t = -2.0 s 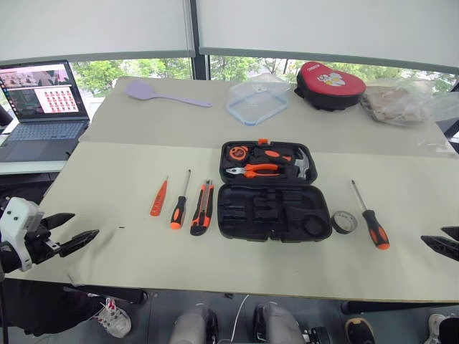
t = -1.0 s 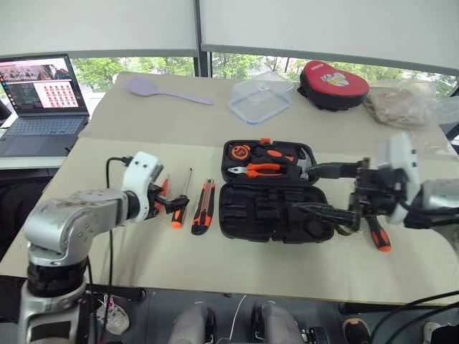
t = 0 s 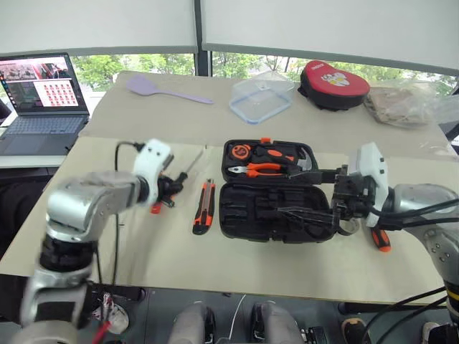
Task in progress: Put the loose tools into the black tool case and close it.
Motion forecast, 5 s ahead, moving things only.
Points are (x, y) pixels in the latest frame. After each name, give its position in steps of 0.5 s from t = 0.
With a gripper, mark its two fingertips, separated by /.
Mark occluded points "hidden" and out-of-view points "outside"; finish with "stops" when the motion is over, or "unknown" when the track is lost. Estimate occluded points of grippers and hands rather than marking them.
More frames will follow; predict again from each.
small orange and black screwdriver: (182, 177) (246, 188) (263, 188) (265, 189) (266, 190) (266, 191) (265, 191) (264, 191) stops
large orange and black screwdriver: (372, 219) (372, 219) (372, 219) (372, 219) (372, 219) (372, 219) (372, 219) (372, 219) (372, 219) (372, 219) (356, 184)
left gripper: (169, 181)/(182, 187) (225, 185)/(231, 196) (248, 181)/(251, 192) (256, 178)/(260, 189) (261, 179)/(264, 189) (263, 186)/(264, 191) (258, 175)/(259, 181) (252, 161)/(253, 168) (234, 177)/(236, 201) (222, 188)/(223, 225) (212, 186)/(214, 222)
right gripper: (288, 177)/(277, 209) (318, 185)/(301, 209) (329, 188)/(311, 210) (332, 185)/(313, 206) (334, 185)/(315, 206) (334, 186)/(314, 206) (352, 192)/(329, 211) (374, 198)/(349, 216) (388, 220)/(361, 230) (392, 231)/(370, 235) (380, 197)/(367, 206)

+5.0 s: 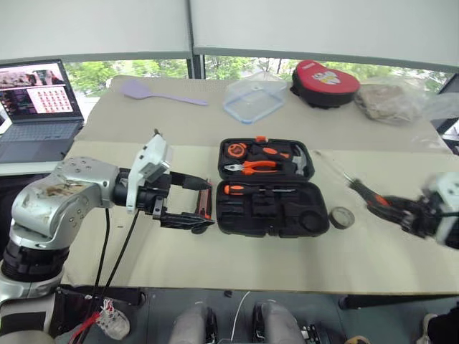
large orange and black screwdriver: (356, 184) (290, 199) (287, 198) stops
orange voltage tester pen: hidden (159, 198) (159, 198) (159, 198) (159, 198) (160, 197) (162, 195) (165, 193) (158, 195) (154, 196) (194, 195)
left gripper: (212, 186)/(214, 222) (209, 183)/(210, 216) (208, 181)/(210, 214) (210, 179)/(213, 213) (211, 178)/(214, 212) (200, 177)/(206, 208) (172, 178)/(186, 199) (143, 179)/(167, 190) (153, 184)/(168, 188) (153, 186)/(165, 188) (197, 187)/(205, 192)
right gripper: (380, 197)/(367, 206) (314, 194)/(312, 208) (306, 187)/(305, 205) (294, 180)/(296, 203) (282, 189)/(283, 198) (275, 189)/(276, 197) (274, 180)/(273, 199) (272, 171)/(269, 200) (272, 174)/(265, 205) (276, 178)/(265, 209) (290, 188)/(278, 216)

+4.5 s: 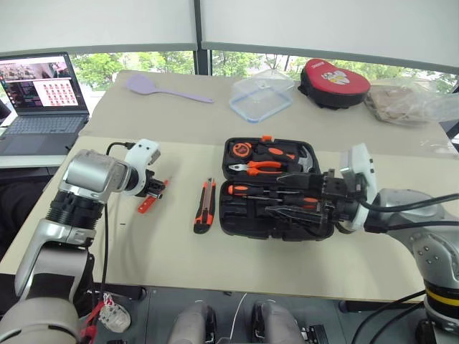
orange voltage tester pen: (154, 196) (194, 195) (234, 194) (252, 199) (256, 205) (260, 204) (261, 203) (262, 204) (260, 205) (257, 205) (256, 205)
left gripper: (153, 186)/(165, 188) (197, 187)/(205, 192) (240, 188)/(245, 195) (260, 194)/(264, 203) (264, 200)/(268, 210) (268, 199)/(271, 209) (268, 195)/(271, 203) (268, 188)/(269, 192) (263, 198)/(263, 202) (259, 198)/(259, 202) (233, 196)/(240, 202)
right gripper: (276, 178)/(265, 209) (290, 188)/(278, 216) (304, 198)/(291, 223) (312, 199)/(296, 223) (314, 195)/(296, 219) (312, 194)/(293, 217) (310, 193)/(290, 216) (309, 193)/(290, 215) (308, 193)/(289, 214) (307, 193)/(288, 215) (296, 193)/(281, 218)

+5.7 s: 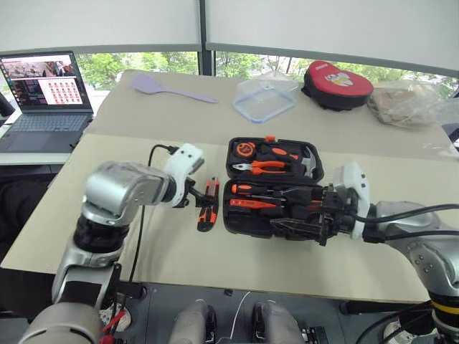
orange and black utility knife: (210, 205) (208, 201) (210, 189) (255, 198) (272, 217) (271, 221) stops
left gripper: (196, 193)/(214, 202) (202, 194)/(216, 204) (205, 182)/(214, 196) (248, 189)/(250, 208) (267, 208)/(268, 223) (266, 208)/(267, 227) (265, 206)/(266, 225) (264, 207)/(262, 213) (267, 214)/(264, 219) (263, 213)/(261, 218) (260, 209)/(259, 214)
right gripper: (280, 193)/(270, 221) (282, 194)/(269, 220) (289, 200)/(274, 225) (311, 212)/(294, 235) (330, 213)/(310, 236) (330, 211)/(309, 232) (327, 209)/(305, 229) (325, 208)/(304, 228) (327, 209)/(305, 230) stops

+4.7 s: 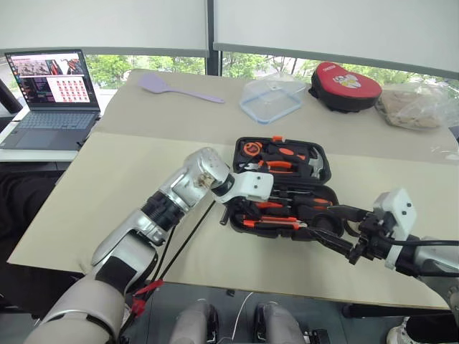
roll of black tape: (351, 223) (351, 223) (351, 223) (351, 223) (348, 223) (347, 212) (323, 219) (320, 221) (320, 223) (320, 223) (321, 227)
left gripper: (260, 213)/(259, 218) (260, 207)/(258, 212) (222, 160)/(224, 177) (212, 187)/(213, 224) (212, 189)/(214, 226) (216, 189)/(218, 227) (219, 190)/(220, 228) (219, 189)/(221, 227) (218, 188)/(221, 226) (205, 196)/(205, 199) (222, 206)/(222, 210)
right gripper: (327, 208)/(306, 228) (331, 210)/(310, 230) (388, 219)/(363, 236) (382, 214)/(363, 231) (351, 220)/(340, 231) (343, 213)/(335, 220) (321, 221)/(316, 229) (316, 220)/(312, 229) (322, 216)/(311, 244) (339, 197)/(339, 200) (333, 206)/(333, 211)

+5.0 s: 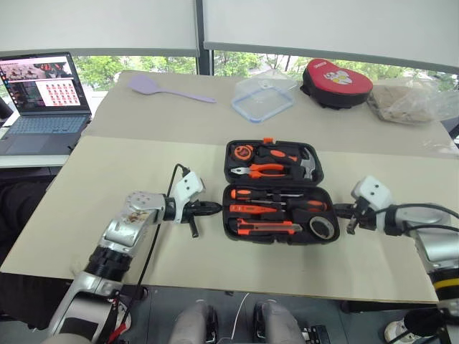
small orange and black screwdriver: (263, 195) (258, 204) (254, 213) (258, 215) (257, 216) (255, 216) (253, 218) (253, 217) (254, 207) (251, 202) (248, 197)
large orange and black screwdriver: (290, 204) (287, 214) (283, 223) (287, 226) (286, 226) (284, 226) (283, 230) (283, 230) (283, 216) (279, 211) (275, 206)
orange voltage tester pen: (255, 209) (250, 219) (245, 229) (250, 232) (248, 232) (246, 232) (244, 234) (243, 233) (245, 222) (241, 217) (238, 212)
orange and black utility knife: (265, 227) (261, 238) (256, 249) (260, 253) (259, 253) (257, 253) (253, 255) (253, 255) (256, 241) (252, 236) (248, 231)
roll of black tape: (321, 227) (318, 238) (315, 249) (320, 253) (319, 253) (317, 254) (314, 259) (314, 259) (316, 241) (310, 236) (305, 231)
black tool case: (278, 193) (273, 202) (269, 212) (273, 214) (272, 214) (271, 214) (269, 216) (269, 215) (270, 200) (267, 192) (265, 183)
left gripper: (222, 206)/(222, 210) (207, 208)/(207, 212) (191, 209)/(191, 214) (207, 178)/(220, 183) (218, 173)/(222, 179) (219, 173)/(220, 180) (220, 172)/(221, 179) (220, 171)/(221, 179) (217, 163)/(218, 170) (214, 155)/(215, 161) (210, 147)/(212, 152)
right gripper: (333, 206)/(333, 211) (342, 208)/(342, 212) (352, 209)/(351, 213) (330, 174)/(312, 184) (316, 172)/(311, 180) (314, 173)/(313, 180) (312, 176)/(309, 180) (316, 177)/(314, 183) (315, 164)/(314, 170) (318, 156)/(317, 162) (322, 148)/(320, 154)

